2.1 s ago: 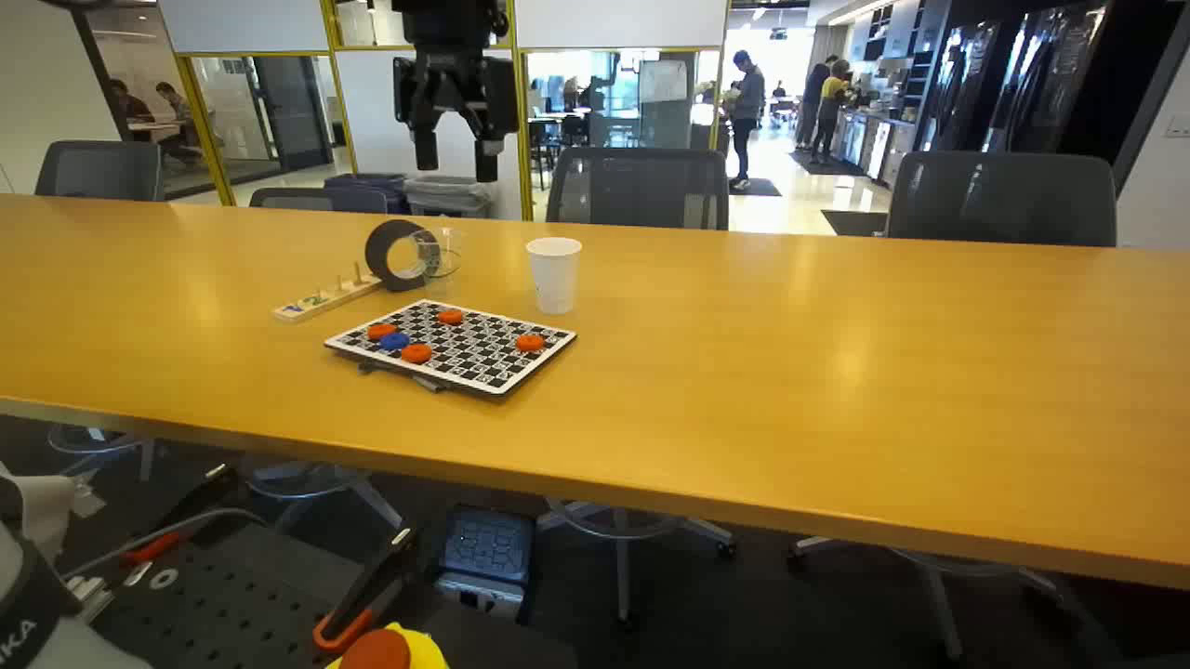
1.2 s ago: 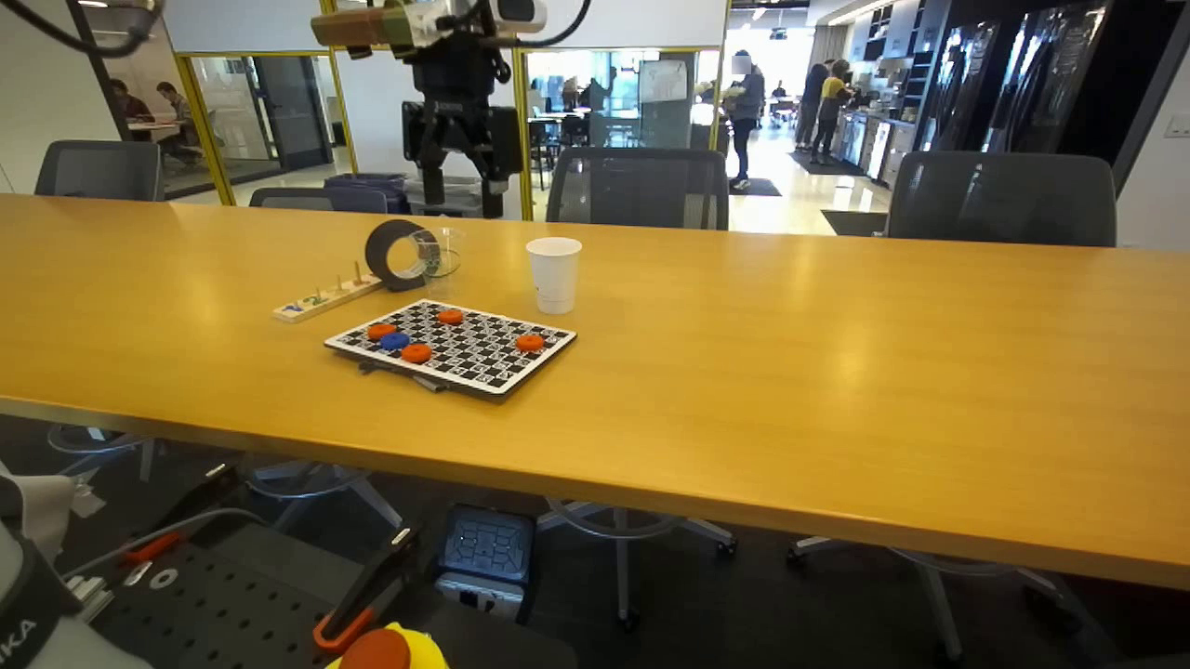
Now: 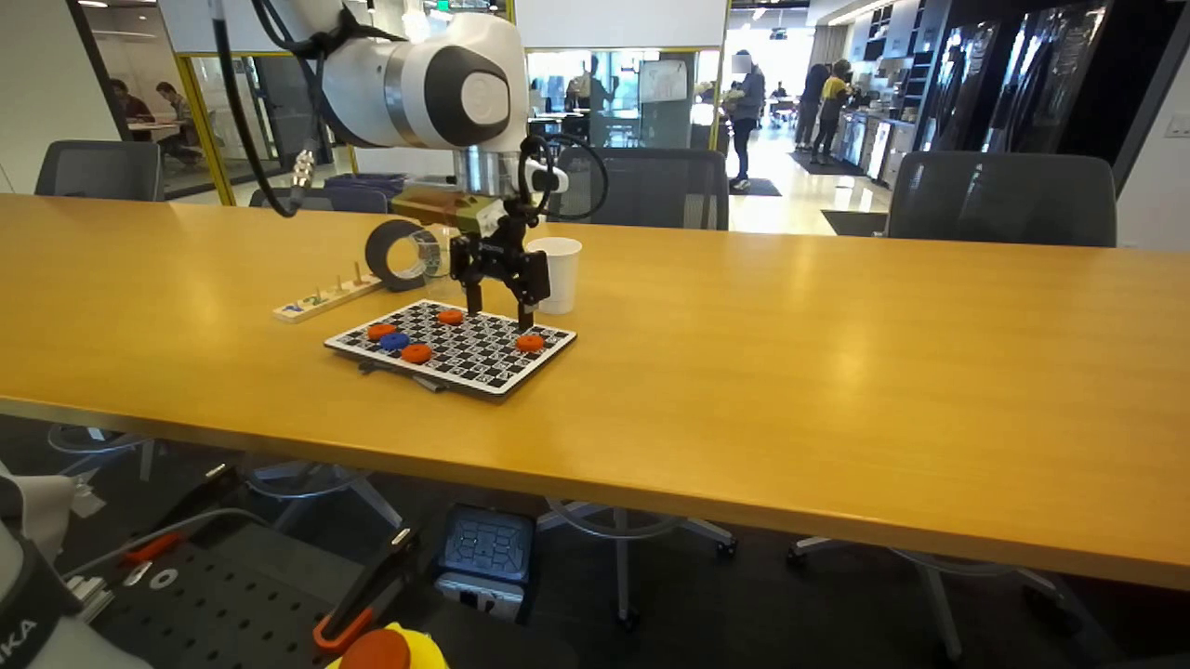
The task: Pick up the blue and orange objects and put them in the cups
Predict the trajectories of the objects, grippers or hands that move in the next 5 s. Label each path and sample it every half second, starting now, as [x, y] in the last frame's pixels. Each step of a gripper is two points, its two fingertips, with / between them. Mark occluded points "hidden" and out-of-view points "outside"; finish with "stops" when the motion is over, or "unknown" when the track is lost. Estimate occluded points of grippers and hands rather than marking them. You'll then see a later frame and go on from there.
orange disc: [530, 344] [530, 344] [530, 344] [530, 342] [535, 310] [540, 278] [545, 250] [551, 244] [556, 238] hidden hidden
gripper: [523, 328]/[475, 314] [546, 337]/[499, 323] [552, 347]/[504, 333] [554, 353]/[513, 342] [549, 349]/[528, 343] [555, 322]/[533, 317] [560, 248]/[538, 246] [561, 226]/[538, 225] [570, 241]/[548, 240] [577, 234]/[529, 231] [504, 238]/[453, 236]

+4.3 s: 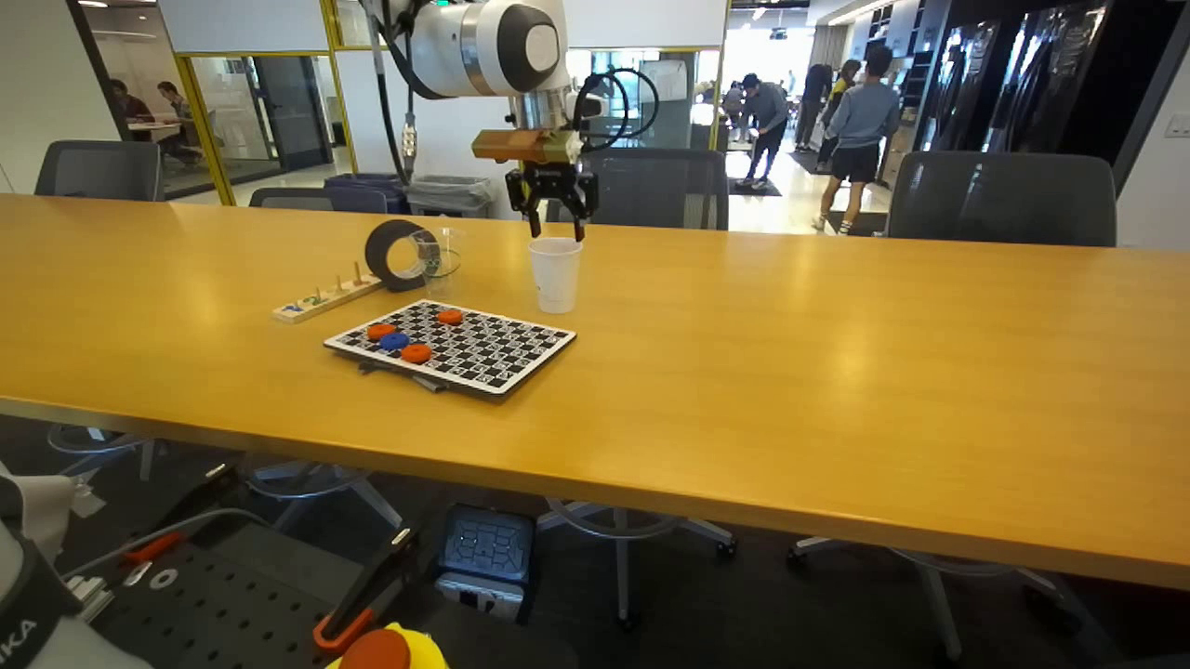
orange disc: [450, 316] [450, 316] [450, 316] [450, 316] [450, 316] [450, 316] [450, 316] [450, 315] [456, 305] [493, 236] [530, 229]
gripper: [579, 240]/[539, 238] [537, 230]/[486, 228] [451, 265]/[398, 262] [443, 297]/[389, 294] [465, 316]/[414, 312] [478, 316]/[429, 311] [479, 317]/[430, 312] [469, 319]/[443, 316] [471, 307]/[450, 304] [510, 236]/[488, 234] [547, 231]/[525, 229]

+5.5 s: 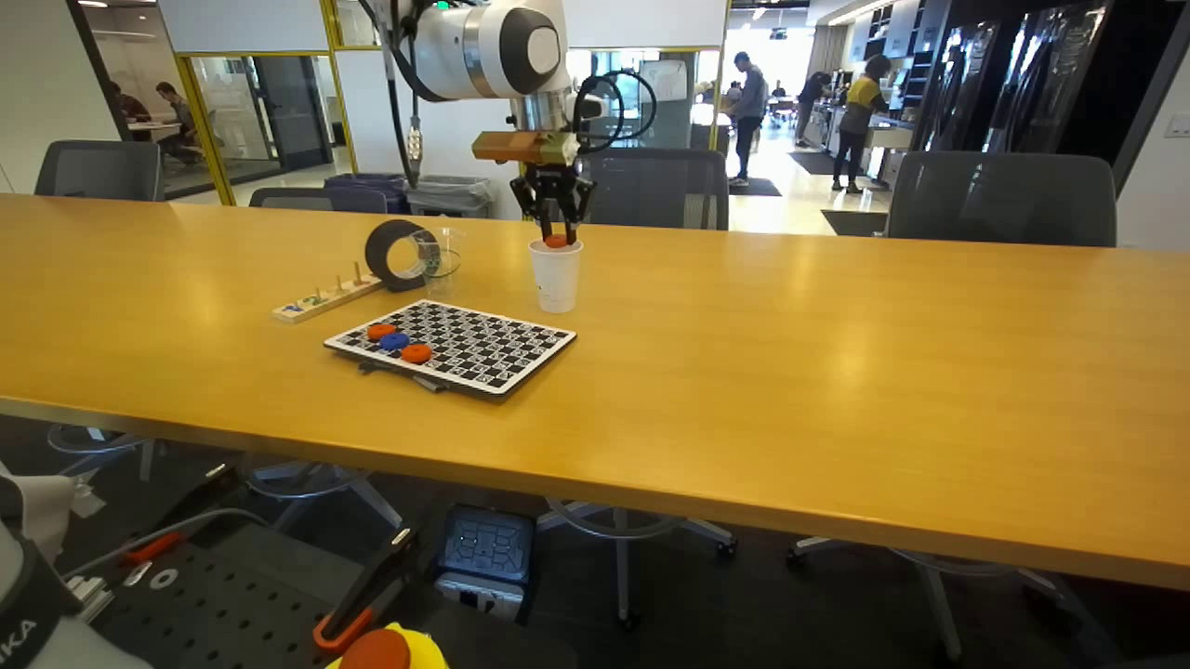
orange disc: [381, 333] [381, 333] [381, 333] [381, 333] [381, 333] [381, 333] [381, 333] [381, 333] [382, 332] [409, 311] [464, 267]
gripper: [571, 243]/[549, 241] [575, 245]/[529, 241] [508, 248]/[455, 250] [444, 277]/[383, 284] [422, 307]/[358, 319] [408, 311]/[345, 326] [408, 318]/[347, 335] [409, 322]/[350, 339] [394, 330]/[366, 338] [410, 313]/[383, 320] [463, 246]/[438, 254]

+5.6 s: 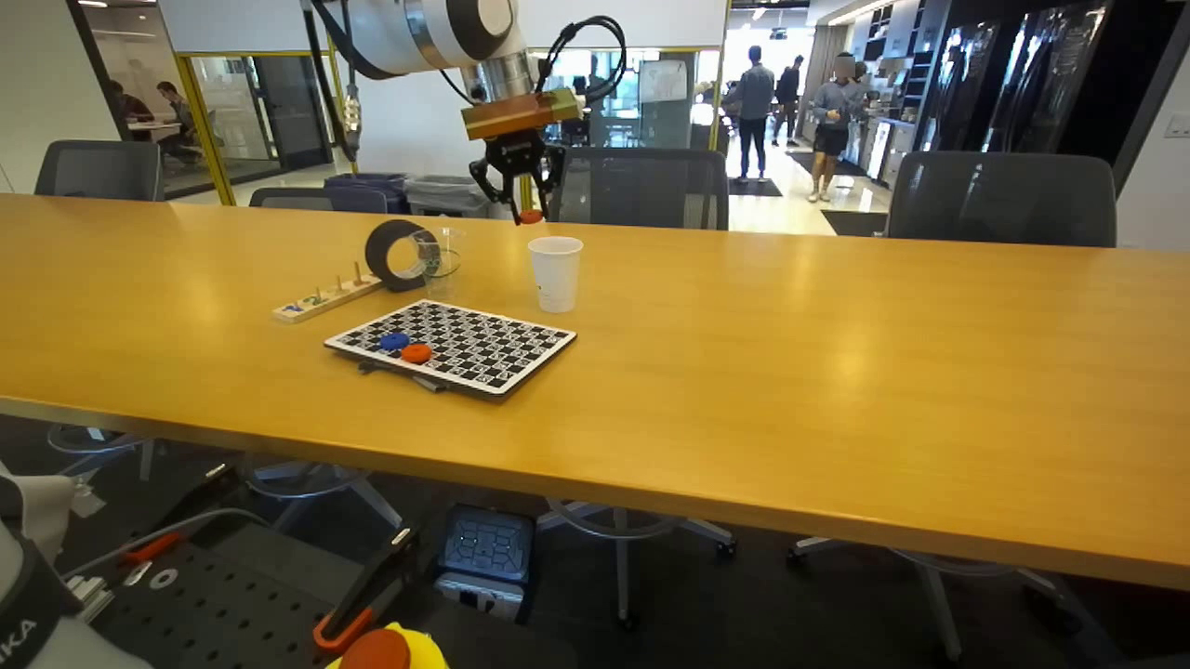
blue disc: [394, 342] [394, 342] [394, 342] [394, 342] [394, 342] [394, 342] [394, 342] [394, 342] [395, 342] [402, 328] [419, 290]
gripper: [543, 217]/[519, 223] [566, 231]/[543, 236] [574, 233]/[535, 240] [551, 232]/[496, 239] [479, 263]/[419, 268] [441, 302]/[378, 303] [432, 326]/[369, 325] [426, 339]/[363, 338] [419, 342]/[378, 342] [416, 338]/[387, 338] [441, 270]/[413, 273]

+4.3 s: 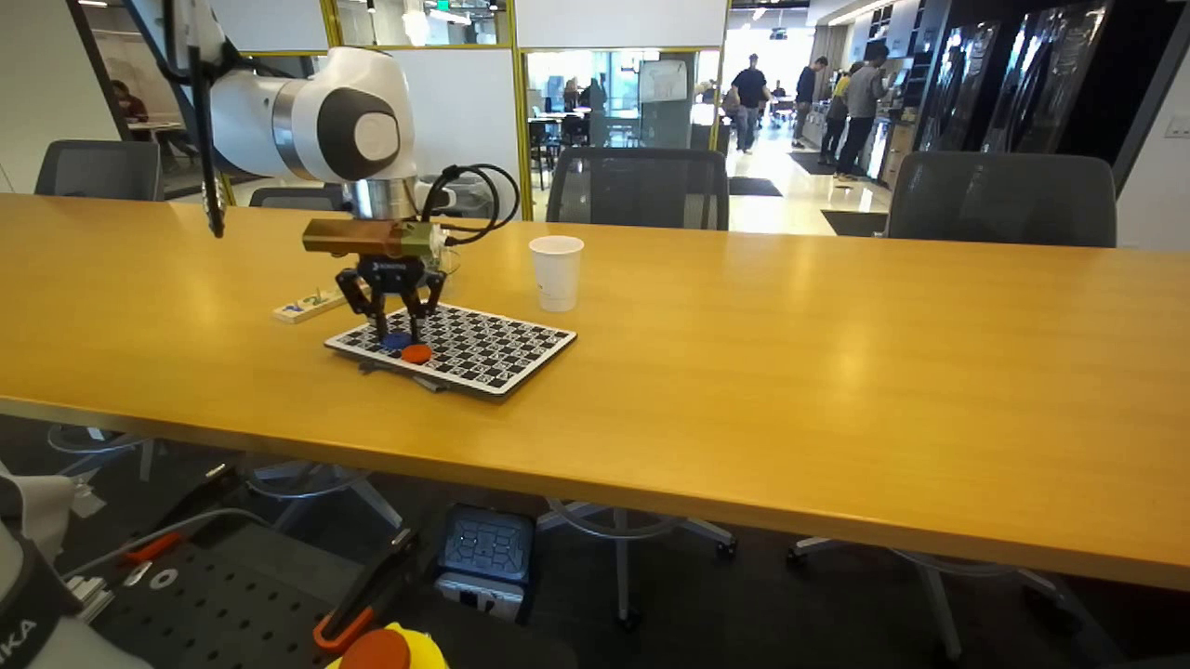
blue disc: [396, 342] [415, 300] [424, 271] [432, 242] [439, 221] [438, 250] [437, 278] [437, 294] stops
gripper: [414, 340]/[386, 340] [432, 302]/[404, 304] [445, 219]/[419, 223] [443, 210]/[418, 213] [455, 219]/[431, 222] [466, 220]/[427, 224] [472, 214]/[420, 219] [463, 226]/[406, 231] [458, 268]/[398, 271] [462, 311]/[405, 308] [460, 336]/[404, 330]

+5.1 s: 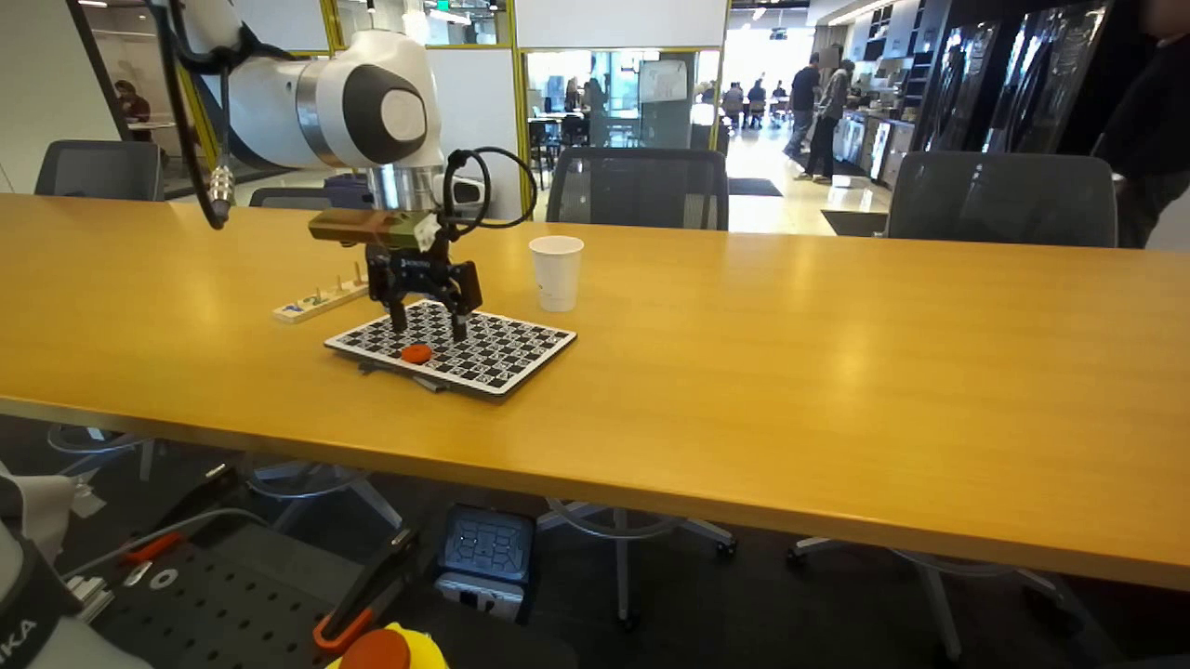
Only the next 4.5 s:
orange disc: [416, 353] [416, 353] [422, 346] [429, 338] [448, 311] [498, 234] hidden hidden hidden hidden
gripper: [458, 339]/[403, 332] [451, 351]/[397, 341] [445, 356]/[399, 346] [436, 358]/[412, 353] [460, 315]/[436, 311] [518, 235]/[495, 233] [557, 236]/[535, 234] [574, 241]/[552, 239] [582, 238]/[537, 234] [539, 212]/[485, 211]

